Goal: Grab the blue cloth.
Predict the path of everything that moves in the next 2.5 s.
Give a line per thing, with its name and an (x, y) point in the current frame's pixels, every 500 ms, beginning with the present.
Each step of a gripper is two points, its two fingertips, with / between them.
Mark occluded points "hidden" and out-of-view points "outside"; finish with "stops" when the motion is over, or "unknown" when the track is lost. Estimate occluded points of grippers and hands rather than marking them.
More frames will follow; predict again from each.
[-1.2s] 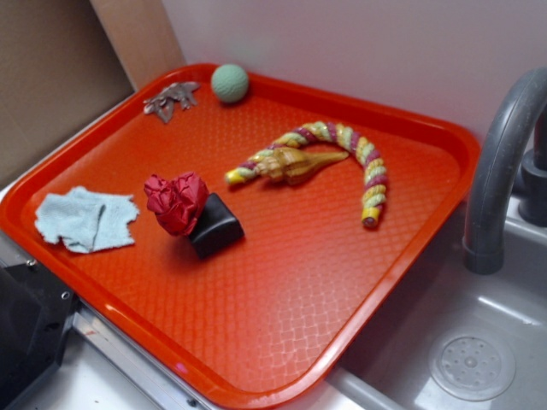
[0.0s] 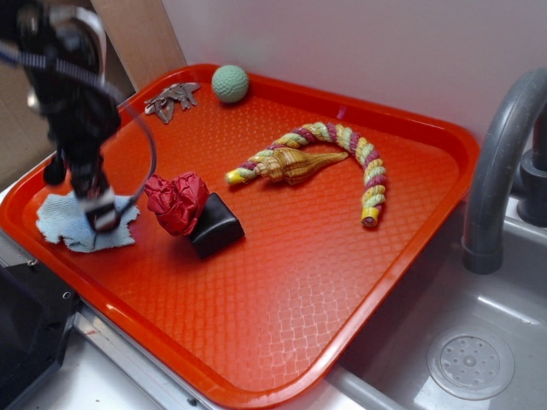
light blue cloth: (87, 220) (86, 228) (85, 233) (88, 225) (78, 215) (68, 208)
crumpled red paper: (177, 203) (174, 210) (162, 249) (154, 284) stops
black robot gripper: (107, 231)/(94, 203) (105, 251)/(95, 222) (104, 263)/(97, 238) (109, 251)/(104, 235) (88, 230)/(85, 218) (66, 214)/(64, 204)

